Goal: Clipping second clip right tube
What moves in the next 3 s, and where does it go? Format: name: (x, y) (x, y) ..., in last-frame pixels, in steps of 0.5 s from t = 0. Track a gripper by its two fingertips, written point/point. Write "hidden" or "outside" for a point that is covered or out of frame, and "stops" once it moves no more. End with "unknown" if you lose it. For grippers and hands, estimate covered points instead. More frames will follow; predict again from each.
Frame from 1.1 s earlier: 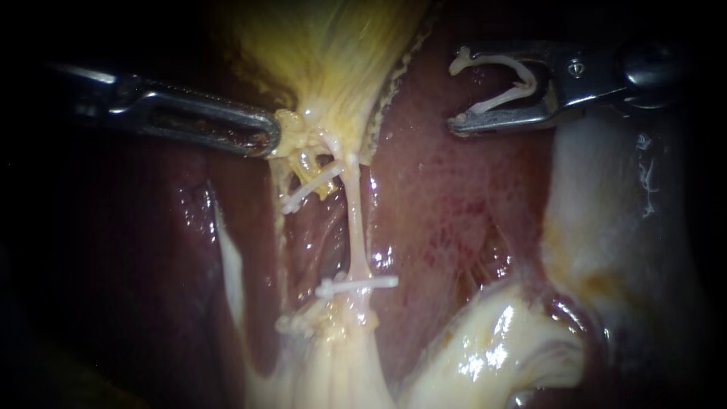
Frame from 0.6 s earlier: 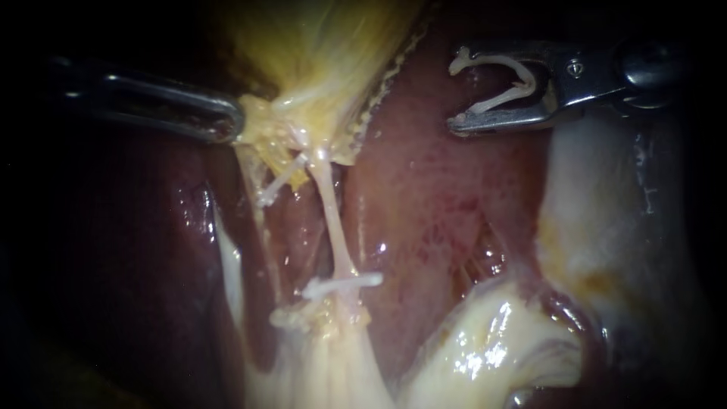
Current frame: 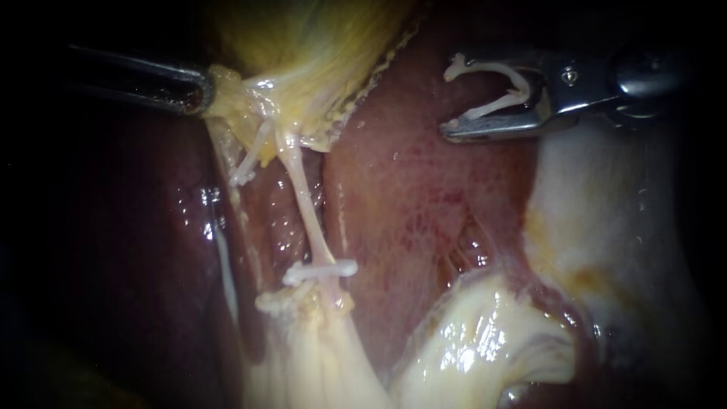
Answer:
white surgical clip: (490, 90) (442, 153) (398, 192) (354, 231) (332, 252) (321, 262) (310, 275)
right gripper: (451, 58)/(442, 133) (404, 123)/(393, 195) (361, 167)/(349, 232) (318, 212)/(305, 268) (295, 238)/(284, 289) (280, 255)/(275, 292) (266, 275)/(263, 290)

